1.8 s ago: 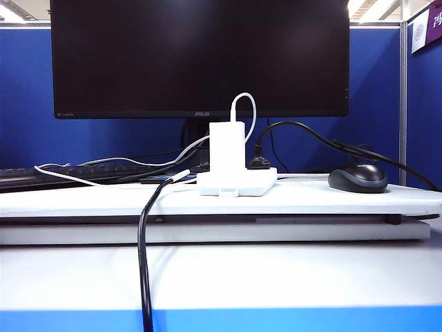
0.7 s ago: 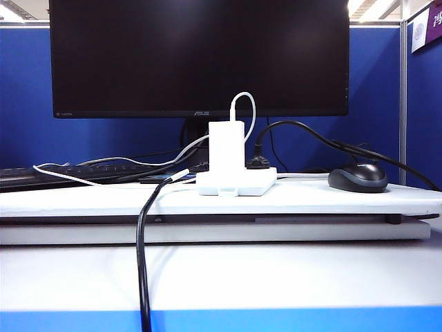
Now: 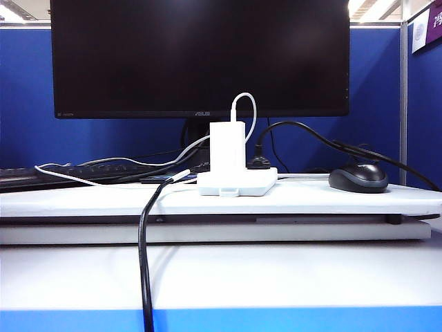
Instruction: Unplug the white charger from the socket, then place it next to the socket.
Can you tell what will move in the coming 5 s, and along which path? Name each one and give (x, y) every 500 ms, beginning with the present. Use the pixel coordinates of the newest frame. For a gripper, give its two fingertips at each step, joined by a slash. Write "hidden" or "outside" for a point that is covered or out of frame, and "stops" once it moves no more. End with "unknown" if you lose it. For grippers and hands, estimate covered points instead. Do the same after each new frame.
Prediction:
robot's left gripper: outside outside (57, 4)/(57, 4) (57, 3)/(57, 3) (58, 1)/(58, 1) (58, 1)/(58, 1) (58, 1)/(58, 1) (58, 1)/(58, 1) (115, 41)/(115, 41) (185, 129)/(185, 129) (208, 141)/(208, 141)
robot's right gripper: outside outside (284, 48)/(284, 48) (228, 88)/(252, 101) (223, 111)/(248, 122) (219, 140)/(243, 149) (207, 144)/(229, 150) (213, 140)/(221, 143) stops

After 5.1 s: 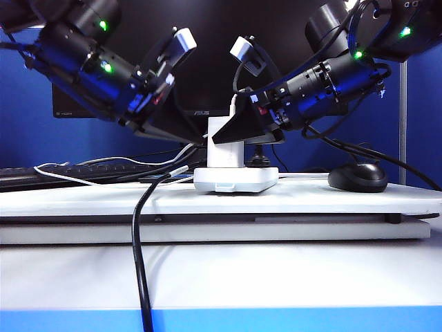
white charger: (226, 142) (227, 144) (230, 145) (232, 145) (230, 145) (229, 145) (230, 144) (232, 144) (232, 143) (228, 116) (225, 105)
white power strip: (237, 178) (239, 181) (242, 181) (244, 181) (242, 181) (242, 181) (243, 181) stops
robot's left gripper: (209, 143)/(209, 143) (216, 172)/(216, 172) (222, 177)/(222, 177) (225, 178)/(225, 178) (224, 180)/(224, 180) (227, 180)/(227, 180) (228, 181)/(228, 181) (229, 181)/(229, 181) (229, 181)/(229, 181) stops
robot's right gripper: (212, 138)/(219, 141) (212, 140)/(220, 143) (215, 142)/(223, 144) (212, 140)/(220, 142) (210, 139)/(218, 141) (209, 138)/(217, 141) (209, 136)/(218, 139) (212, 134)/(220, 137) (211, 130)/(220, 134) (210, 130)/(219, 133) (206, 94)/(215, 99)

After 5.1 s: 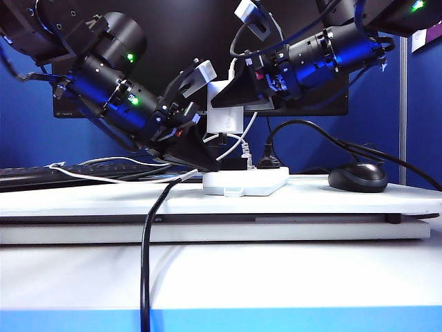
white charger: (225, 107) (219, 93) (245, 86) (271, 90) (291, 113) (298, 134) (296, 150) (301, 158) (300, 160) (298, 158) (305, 161)
robot's left gripper: (225, 181)/(225, 181) (214, 162)/(214, 162) (198, 117)/(198, 117) (196, 60)/(196, 60) (194, 56)/(194, 56) stops
robot's right gripper: (206, 94)/(215, 99) (206, 84)/(214, 89) (236, 68)/(244, 74) (257, 84)/(265, 89) (278, 108)/(287, 115) (287, 126)/(298, 138) (282, 139)/(293, 152) (284, 152)/(296, 164) (278, 146)/(303, 170) (282, 131)/(307, 153) (294, 122)/(321, 141)

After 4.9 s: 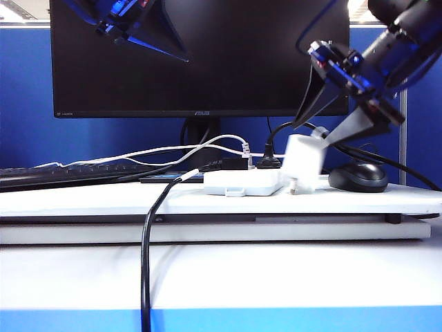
white charger: (304, 161) (308, 162) (308, 162) (308, 162) (303, 163) (302, 164) (305, 165) (306, 167) (311, 173) (371, 174) (382, 174)
black computer mouse: (358, 178) (358, 178) (358, 178) (358, 178) (358, 178) (358, 178) (358, 178) (358, 178) (359, 178) (388, 177) (393, 177)
robot's right gripper: (291, 126)/(318, 147) (298, 112)/(327, 132) (309, 101)/(339, 120) (332, 113)/(349, 123) (330, 132)/(330, 132) (313, 160)/(314, 160) (306, 111)/(306, 111) (298, 138)/(298, 138) (293, 164)/(293, 164) (298, 162)/(299, 162) (319, 115)/(319, 115)

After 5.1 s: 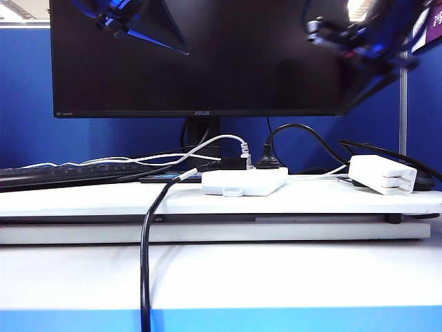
white charger: (382, 174) (382, 174) (381, 176) (379, 179) (381, 177) (381, 177) (380, 177) (366, 176) (351, 176) (331, 175) (321, 174)
robot's left gripper: (193, 50)/(193, 50) (192, 45)/(192, 45) (192, 45)/(192, 45) (189, 35)/(189, 35) (189, 34)/(189, 34) (189, 34)/(189, 34) (188, 29)/(188, 29) stops
robot's right gripper: (331, 114)/(332, 114) (383, 130)/(383, 130) (401, 157)/(401, 157) (388, 170)/(388, 169) (388, 164)/(389, 164) (408, 162)/(409, 162) (404, 177)/(404, 177) (399, 178)/(399, 178) (385, 177)/(385, 177) (355, 173)/(355, 173) (365, 173)/(365, 173)

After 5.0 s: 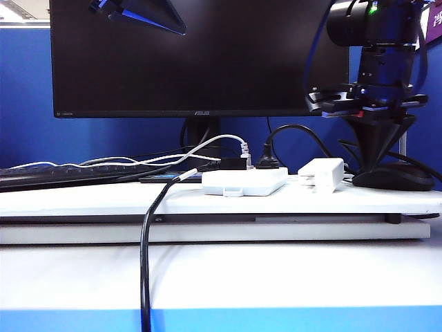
robot's left gripper: (188, 29)/(188, 29) outside outside outside (37, 20)/(37, 20) (42, 146)/(42, 146) (24, 202)/(24, 202) (13, 199)/(13, 199) (11, 193)/(11, 193) outside outside
robot's right gripper: (365, 173)/(365, 173) (350, 107)/(350, 107) outside outside outside outside outside outside outside outside outside

